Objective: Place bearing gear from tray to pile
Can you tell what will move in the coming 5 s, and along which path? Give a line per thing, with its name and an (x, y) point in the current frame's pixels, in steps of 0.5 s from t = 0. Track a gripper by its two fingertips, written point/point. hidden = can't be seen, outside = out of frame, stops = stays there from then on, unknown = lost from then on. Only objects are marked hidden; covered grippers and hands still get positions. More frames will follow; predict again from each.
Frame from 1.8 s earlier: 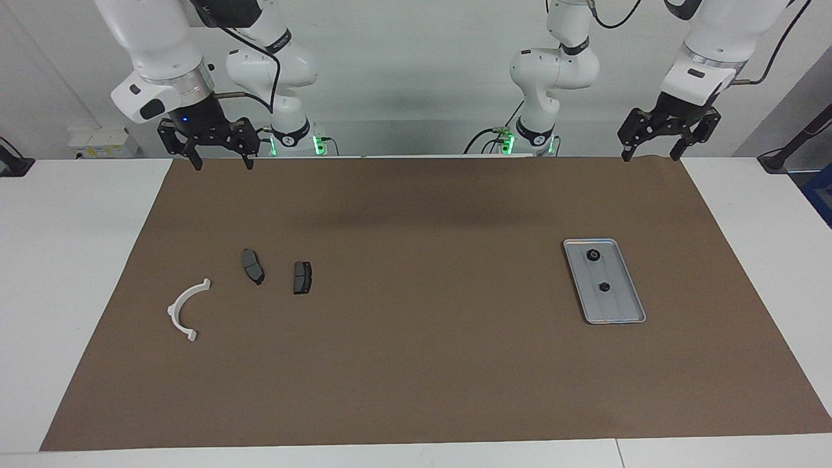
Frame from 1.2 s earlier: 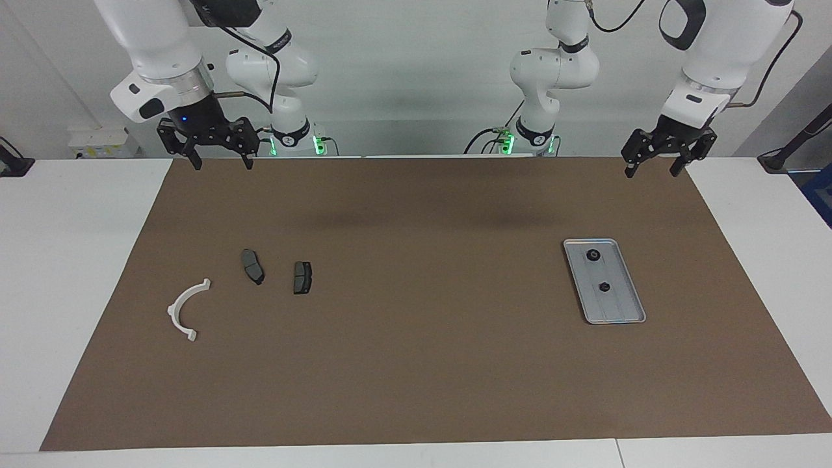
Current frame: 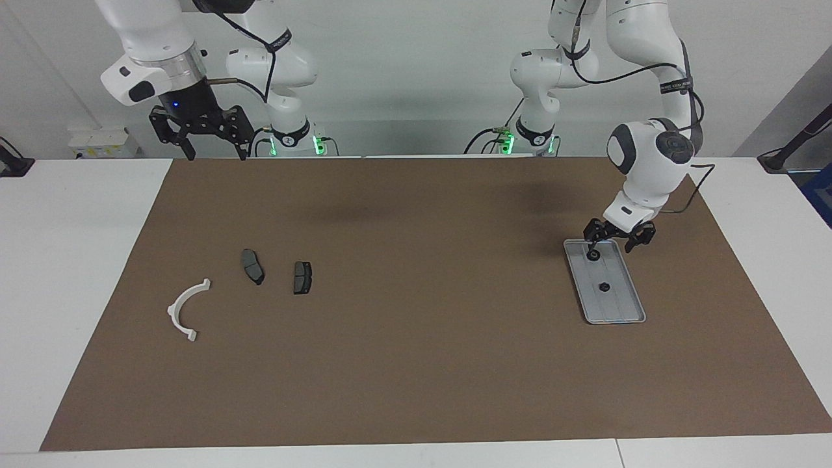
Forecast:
larger black bearing gear: (593, 255) (593, 255) (593, 255) (593, 255) (593, 255) (591, 255) (600, 251) (530, 237) (457, 227) (433, 240) (425, 249)
robot's left gripper: (594, 249)/(628, 250) (588, 253)/(622, 255) (586, 253)/(621, 255) (579, 252)/(612, 255) (578, 252)/(609, 254) (584, 255)/(598, 256) (595, 251)/(608, 252) (544, 243)/(558, 241) (450, 228)/(463, 224) (424, 252)/(436, 249) (417, 252)/(430, 248)
robot's right gripper: (194, 156)/(242, 157) (211, 190)/(255, 190) (235, 241)/(274, 241) (243, 266)/(280, 268) stops

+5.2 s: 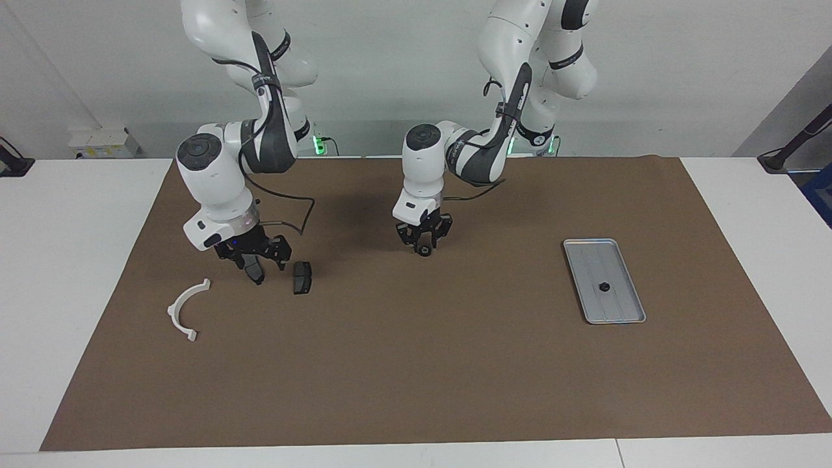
larger black bearing gear: (425, 251) (425, 251) (425, 251) (425, 251) (425, 251) (425, 251) (425, 251) (425, 251) (408, 255) (319, 267) (261, 297)
smaller black bearing gear: (605, 286) (605, 286) (605, 286) (605, 286) (605, 286) (605, 286) (605, 286) (605, 286) (610, 282) (560, 269) (474, 258)
robot's left gripper: (416, 252)/(432, 249) (480, 257)/(516, 250) (613, 259)/(650, 256) (596, 288)/(633, 287) (596, 287)/(629, 287) (595, 284)/(627, 283) (592, 283)/(624, 283) (600, 287)/(611, 287) (607, 285)/(616, 284) (579, 267)/(589, 265) (460, 259)/(468, 256)
robot's right gripper: (243, 267)/(281, 268) (249, 264)/(285, 267) (337, 232)/(370, 243) (401, 205)/(430, 220) (418, 230)/(445, 247) (411, 245)/(437, 263) (414, 245)/(438, 262) (422, 252)/(431, 258) (402, 253)/(413, 260) (310, 264)/(324, 267) (248, 301)/(263, 300)

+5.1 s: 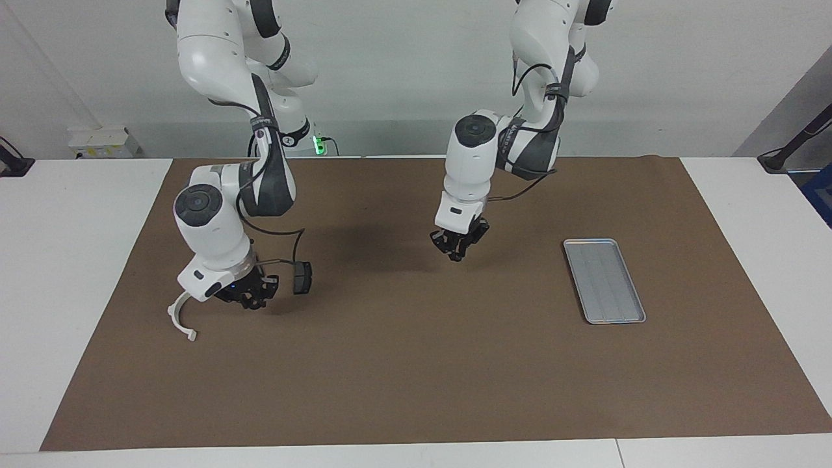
larger black bearing gear: (252, 303) (246, 322) stops
smaller black bearing gear: (456, 256) (437, 265) (437, 268) stops
robot's left gripper: (451, 260)/(460, 257) (432, 268)/(440, 265) (432, 271)/(441, 268) (444, 272)/(474, 262) (605, 223)/(646, 210) (678, 140)/(719, 130) (669, 145)/(710, 135) (644, 165)/(684, 158) (641, 153)/(683, 147) (638, 157)/(680, 152) (624, 161)/(667, 157)
robot's right gripper: (247, 307)/(262, 305) (240, 326)/(254, 324) (234, 326)/(263, 322) (236, 299)/(277, 295) (343, 252)/(378, 265) (399, 245)/(429, 262) (416, 260)/(445, 277) (421, 261)/(448, 276) (422, 258)/(448, 273) (432, 264)/(444, 271) (430, 266)/(437, 270)

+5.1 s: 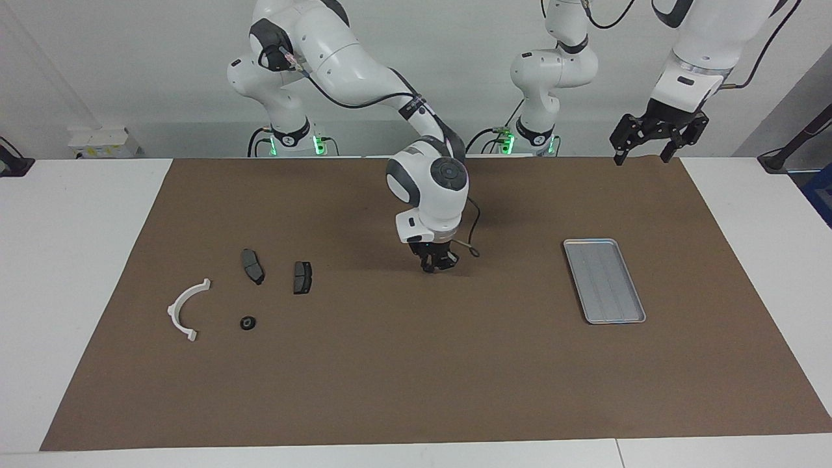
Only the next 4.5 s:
smaller black bearing gear: (429, 268) (348, 288) (299, 320) (293, 326) stops
robot's right gripper: (425, 266)/(432, 270) (343, 285)/(353, 287) (292, 319)/(302, 320) (288, 326)/(297, 326) (283, 327)/(302, 327) (269, 324)/(307, 325) (241, 303)/(283, 306) (219, 232)/(264, 237) (206, 142)/(252, 147) (208, 142)/(253, 148)

